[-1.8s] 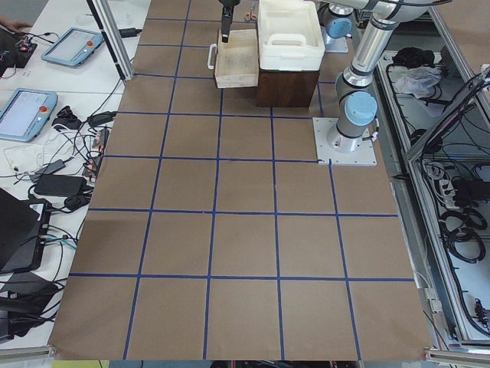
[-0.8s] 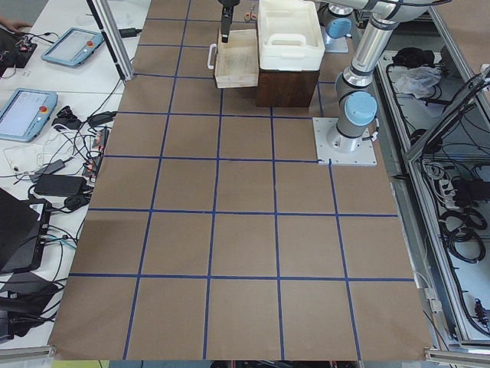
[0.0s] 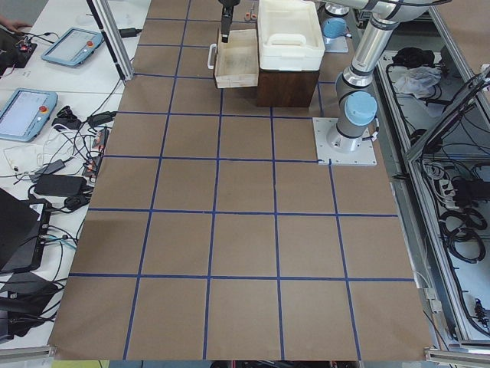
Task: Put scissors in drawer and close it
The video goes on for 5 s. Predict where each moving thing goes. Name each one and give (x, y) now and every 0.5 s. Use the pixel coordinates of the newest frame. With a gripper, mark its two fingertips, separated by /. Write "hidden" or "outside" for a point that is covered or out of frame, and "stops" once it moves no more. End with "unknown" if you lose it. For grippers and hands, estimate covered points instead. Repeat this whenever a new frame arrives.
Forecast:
robot's right gripper: outside outside outside (263, 1)/outside (261, 6)/(248, 4) (260, 10)/(247, 7) (260, 11)/(248, 8) (258, 11)/(249, 9) (256, 11)/(250, 9) (256, 10)/(251, 9) (252, 1)/(247, 0)

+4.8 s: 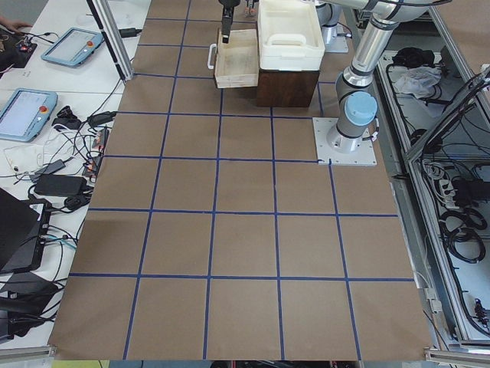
orange-handled scissors: (250, 9) hidden hidden hidden hidden hidden (234, 39) (234, 46) (235, 56) (235, 59) (235, 61)
robot's right gripper: (254, 5)/(249, 4) outside outside outside outside (232, 16)/(226, 15) (234, 32)/(228, 31) (237, 46)/(231, 45) (238, 54)/(232, 54) stops

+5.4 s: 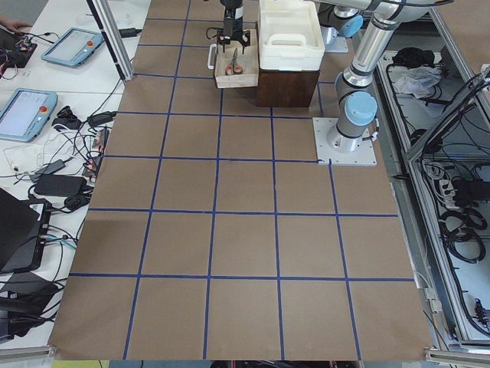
robot's left gripper: (227, 45)/(229, 30) (228, 47)/(230, 31) (223, 47)/(225, 32) (201, 49)/(205, 34) (182, 64)/(187, 50) (177, 75)/(183, 61) (184, 85)/(189, 72) (192, 85)/(197, 72) (197, 84)/(202, 71) (200, 82)/(205, 70) (203, 81)/(207, 68)
robot's right gripper: (243, 54)/(226, 52) (238, 38)/(220, 32) (238, 12)/(224, 3) (239, 0)/outside outside outside outside outside stops

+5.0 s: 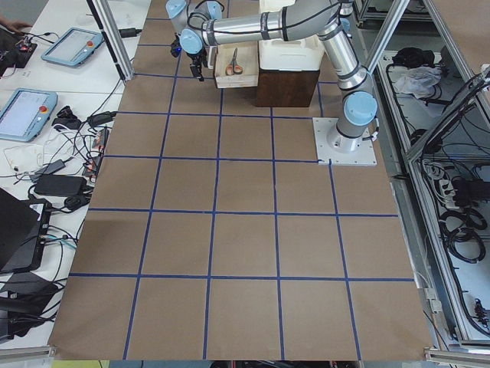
orange-handled scissors: (234, 64) (236, 64) (240, 64) (245, 64) (250, 64) (251, 64) (251, 64) (251, 64) (253, 64) stops
wooden drawer with white handle: (237, 58) (239, 58) (243, 58) (248, 58) (253, 58) (254, 57) (254, 57) (254, 57) (256, 57) stops
robot's left gripper: (203, 81)/(207, 68) (205, 80)/(210, 67) (208, 78)/(212, 65) (214, 78)/(217, 65) (219, 77)/(223, 64) (219, 76)/(223, 63) (210, 74)/(214, 61) (211, 71)/(215, 58) (215, 70)/(220, 57) (220, 69)/(224, 56) (225, 69)/(229, 56)

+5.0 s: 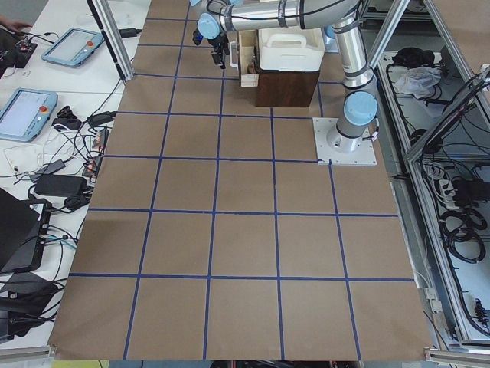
wooden drawer with white handle: (259, 57) (264, 57) (268, 57) (271, 57) (274, 57) stops
robot's left gripper: (224, 69)/(229, 56) (229, 69)/(233, 56) (235, 69)/(238, 57) (241, 69)/(244, 56) (244, 69)/(247, 56) (246, 68)/(248, 54) (246, 67)/(247, 54) (233, 61)/(234, 47) (217, 60)/(216, 44) (210, 54)/(209, 38) (223, 52)/(222, 36)

